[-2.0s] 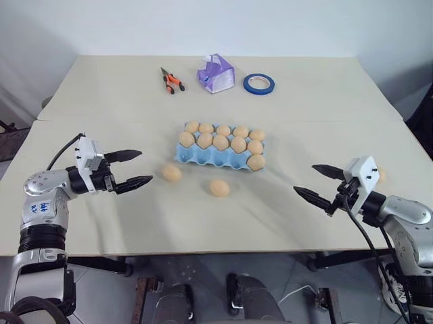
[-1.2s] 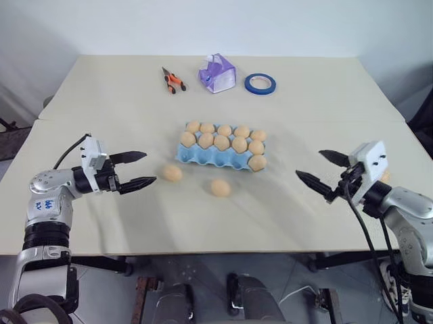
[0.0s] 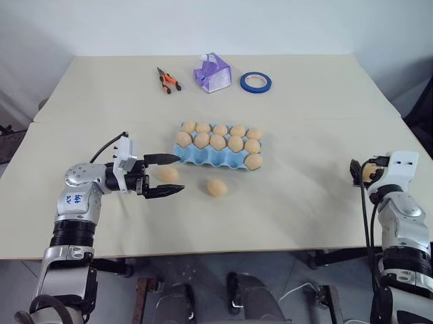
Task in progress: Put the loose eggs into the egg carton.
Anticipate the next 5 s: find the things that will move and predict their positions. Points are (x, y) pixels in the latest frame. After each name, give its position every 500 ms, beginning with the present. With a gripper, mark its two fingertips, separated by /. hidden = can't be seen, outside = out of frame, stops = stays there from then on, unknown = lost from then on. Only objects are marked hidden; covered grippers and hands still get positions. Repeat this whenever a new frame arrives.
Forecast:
brown egg: (372, 173) (367, 170) (300, 135) (272, 144) (243, 152) (233, 157) (235, 159) (235, 159) (233, 159) stops
brown egg: (217, 188) (214, 188) (214, 188) (214, 188) (214, 188) (216, 188) (218, 188) (218, 188) (217, 186) (217, 185) (215, 171)
left gripper: (181, 159)/(185, 187) (179, 157)/(185, 185) (163, 154)/(172, 181) (157, 153)/(167, 180) (151, 153)/(163, 179) (148, 152)/(161, 178) (141, 155)/(154, 181) (128, 162)/(141, 187) (121, 168)/(134, 194) (113, 175)/(127, 200) (114, 173)/(129, 198)
right gripper: (374, 159)/(353, 160) (369, 160)/(354, 163) (304, 128)/(285, 131) (274, 133)/(254, 142) (244, 139)/(223, 153) (245, 148)/(227, 167) (272, 168)/(259, 194) (277, 182)/(266, 207) (252, 179)/(240, 198) (226, 177)/(214, 190) (220, 159)/(206, 175)

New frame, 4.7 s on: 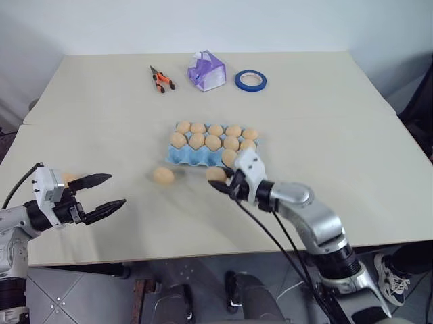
brown egg: (216, 176) (215, 168) (213, 160) (213, 158) (215, 158) stops
brown egg: (164, 176) (164, 176) (164, 176) (164, 176) (166, 175) (171, 173) (172, 171) (175, 169) (193, 152) (200, 154) (199, 155)
brown egg: (68, 182) hidden hidden hidden (71, 180) (75, 178) (75, 178) (76, 178) (77, 178) (75, 178) (74, 179)
left gripper: (112, 176)/(127, 200) (115, 172)/(130, 197) (118, 169)/(134, 193) (106, 177)/(127, 196) (107, 184)/(133, 198) (141, 168)/(167, 180) (164, 164)/(185, 174) (174, 160)/(188, 168) (192, 142)/(209, 153) (193, 140)/(214, 157) (135, 157)/(158, 169)
right gripper: (221, 168)/(208, 181) (220, 153)/(205, 171) (219, 137)/(203, 161) (251, 154)/(240, 181) (282, 170)/(276, 198) (286, 169)/(277, 195) (285, 169)/(275, 195) (286, 168)/(275, 194) (287, 168)/(275, 193) (287, 169)/(275, 194) (286, 172)/(278, 200)

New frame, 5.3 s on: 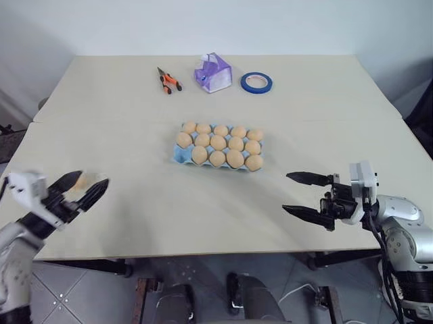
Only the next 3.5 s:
brown egg: (74, 179) (74, 179) (76, 179) (74, 179) (90, 165) (173, 138) (177, 144) (181, 151)
left gripper: (83, 171)/(109, 179) (39, 205)/(71, 205) (47, 167)/(79, 167) (68, 171)/(96, 172) (84, 162)/(105, 162) (169, 134)/(185, 142) (166, 136)/(180, 150) (163, 138)/(175, 158)

